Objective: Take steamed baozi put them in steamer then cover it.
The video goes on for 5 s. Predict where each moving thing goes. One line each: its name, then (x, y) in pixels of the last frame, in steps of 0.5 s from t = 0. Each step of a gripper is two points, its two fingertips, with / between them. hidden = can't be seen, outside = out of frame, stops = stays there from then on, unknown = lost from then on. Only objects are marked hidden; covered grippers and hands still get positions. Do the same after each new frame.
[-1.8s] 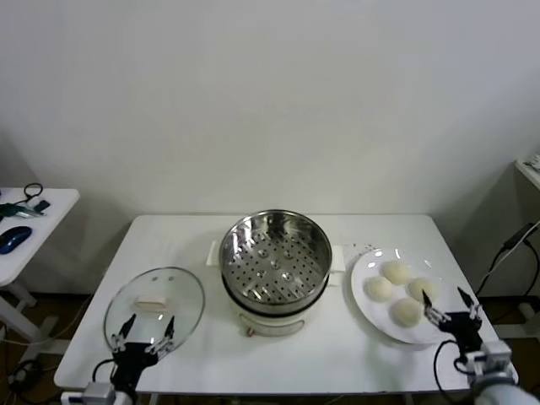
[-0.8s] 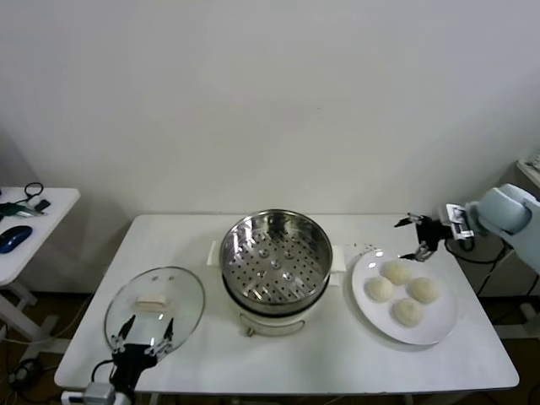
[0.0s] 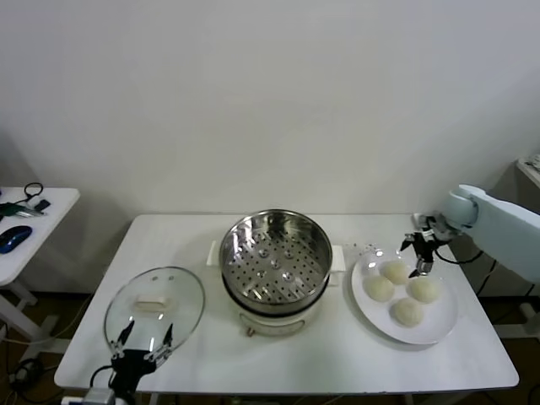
white baozi: (397, 272) (395, 272) (393, 265) (372, 232) (324, 210) (286, 234) (278, 239) (274, 238) stops
robot's left gripper: (135, 327)/(172, 329) (133, 330)/(170, 332) (132, 330)/(169, 331) (133, 329)/(170, 330) (132, 329)/(170, 330) (128, 329)/(167, 330) stops
robot's right gripper: (401, 255)/(407, 283) (396, 261)/(402, 287) (395, 263)/(400, 283) (371, 211)/(382, 231) (297, 209)/(321, 223) (270, 232)/(294, 238) (263, 235)/(286, 239) (259, 229)/(289, 235) (309, 200)/(335, 221) (376, 239)/(391, 268) (386, 269)/(393, 299)

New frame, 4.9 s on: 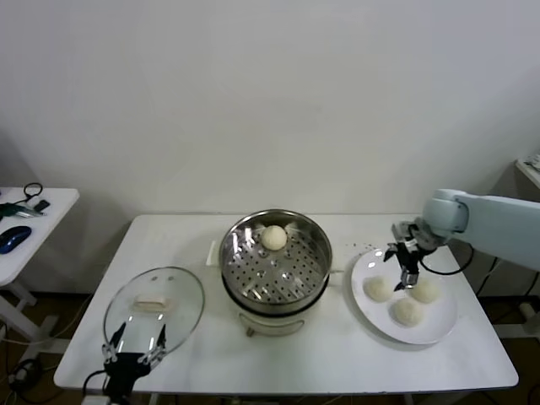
white baozi: (379, 289) (379, 289) (379, 286) (374, 263) (337, 228) (281, 232) (247, 256) (245, 262) stops
robot's right gripper: (385, 267)/(394, 297) (381, 274)/(386, 303) (379, 279)/(382, 302) (379, 259)/(382, 281) (333, 210)/(337, 234) (270, 225)/(274, 250) (245, 247)/(249, 270) (244, 243)/(250, 275) (331, 233)/(341, 264) (398, 274)/(408, 307) (411, 295)/(419, 328)

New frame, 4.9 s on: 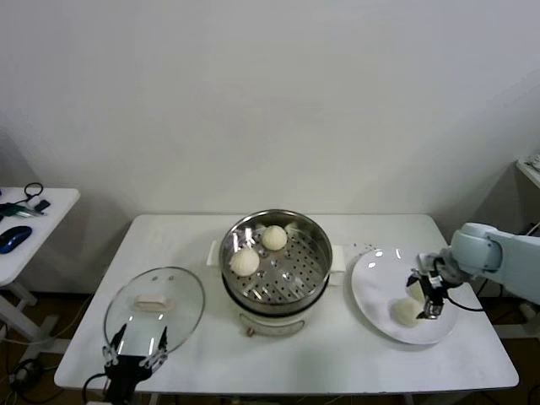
white baozi: (408, 312) (409, 312) (407, 311) (396, 280) (349, 224) (296, 254) (281, 280) (273, 285) stops
robot's right gripper: (409, 292)/(417, 325) (410, 301)/(416, 333) (405, 302)/(410, 330) (396, 276)/(404, 301) (331, 209)/(350, 231) (277, 255)/(305, 267) (263, 278)/(289, 285) (254, 282)/(285, 290) (279, 256)/(311, 271) (373, 235)/(394, 264) (417, 263)/(430, 293)

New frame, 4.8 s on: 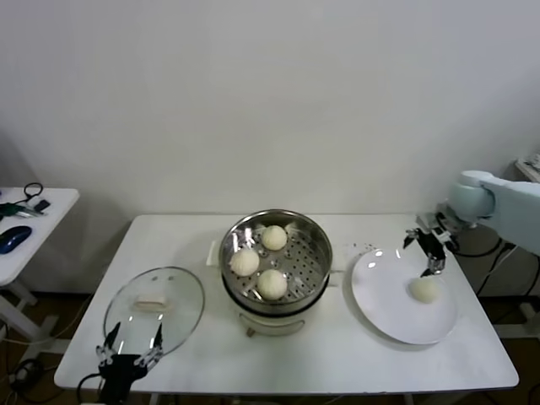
white baozi: (424, 289) (424, 289) (422, 289) (419, 282) (401, 257) (346, 232) (307, 242) (303, 256) stops
robot's left gripper: (121, 329)/(161, 329) (121, 331)/(161, 332) (120, 332)/(160, 332) (121, 331)/(161, 331) (122, 330)/(162, 330) (126, 326)/(166, 327) (124, 325)/(164, 326) (125, 327)/(165, 327) (124, 326)/(164, 327) (123, 326)/(163, 326) (115, 320)/(156, 319)
robot's right gripper: (406, 253)/(421, 282) (423, 274)/(434, 304) (422, 278)/(431, 306) (422, 280)/(428, 303) (405, 253)/(413, 274) (339, 214)/(347, 237) (301, 234)/(308, 257) (301, 246)/(307, 269) (297, 244)/(304, 274) (292, 201)/(291, 233) (344, 150)/(323, 175)

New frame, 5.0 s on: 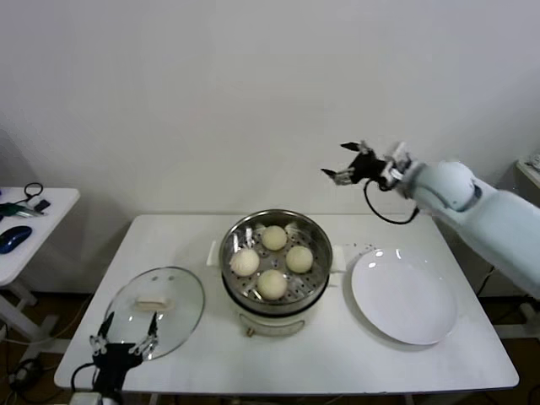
glass lid with white handle: (154, 313) (154, 313) (154, 313) (154, 313) (154, 313) (154, 313) (154, 313) (151, 313) (131, 283) (164, 257) (211, 247)
robot's left gripper: (115, 320)/(156, 319) (101, 311)/(144, 309) (71, 305)/(116, 310) (109, 311)/(133, 323) (137, 304)/(151, 318) (139, 292)/(150, 308) (141, 292)/(147, 301) (141, 297)/(142, 298) (118, 268)/(119, 270) (131, 230)/(133, 232) (193, 225)/(194, 227)
robot's right gripper: (344, 150)/(323, 175) (409, 186)/(379, 200) (435, 271)/(403, 275) (425, 311)/(393, 312) (420, 324)/(388, 323) (422, 330)/(388, 329) (417, 332)/(384, 331) (417, 331)/(384, 330) (426, 330)/(391, 328) (428, 329)/(394, 326) (430, 325)/(395, 323)

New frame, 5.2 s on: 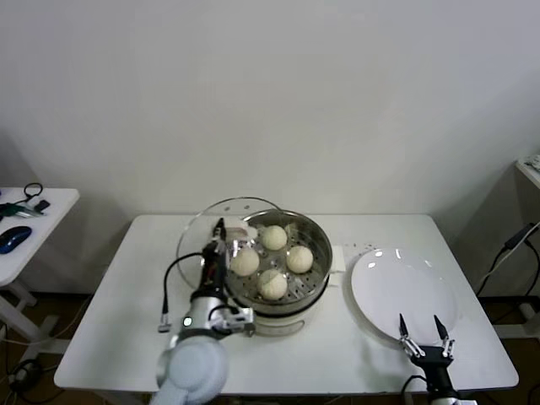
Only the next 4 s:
glass lid with white handle: (234, 247) (270, 252) (272, 254) (274, 256) stops
robot's left gripper: (215, 224)/(216, 226) (255, 227)/(256, 229) (266, 234)/(266, 236) (270, 233)/(271, 235) (265, 235)/(265, 237) (265, 233)/(267, 241) (264, 228)/(276, 251) (196, 236)/(229, 255) (142, 286)/(181, 292)

